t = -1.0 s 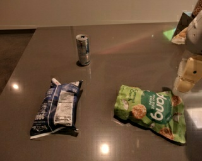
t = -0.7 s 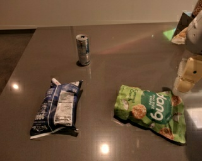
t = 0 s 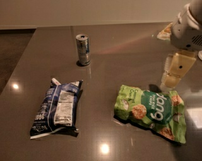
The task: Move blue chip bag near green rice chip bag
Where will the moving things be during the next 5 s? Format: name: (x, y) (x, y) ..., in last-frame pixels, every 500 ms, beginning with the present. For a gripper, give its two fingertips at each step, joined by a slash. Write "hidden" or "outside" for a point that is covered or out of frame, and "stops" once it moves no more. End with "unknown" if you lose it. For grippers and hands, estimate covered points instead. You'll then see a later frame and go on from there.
blue chip bag: (57, 108) (57, 108) (57, 108) (57, 108) (57, 108) (57, 108) (57, 108) (56, 108) (54, 108) (54, 105) (63, 94)
robot gripper: (165, 90)/(158, 37) (147, 89)/(137, 36) (128, 92)/(116, 40) (109, 95)/(95, 46) (96, 98)/(80, 52) (87, 102)/(72, 59) (82, 106)/(67, 65) (77, 108)/(65, 73) (72, 108)/(65, 84) (72, 99)/(68, 87) (78, 86)/(75, 79)

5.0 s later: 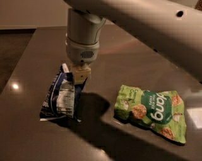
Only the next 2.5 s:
blue chip bag: (63, 94) (79, 86) (92, 80) (96, 83) (100, 86) (102, 88)
robot gripper: (78, 86)/(75, 79) (93, 77)/(90, 70) (107, 72)/(104, 64) (111, 74)/(107, 66) (115, 77)/(110, 67) (118, 79)/(112, 68)

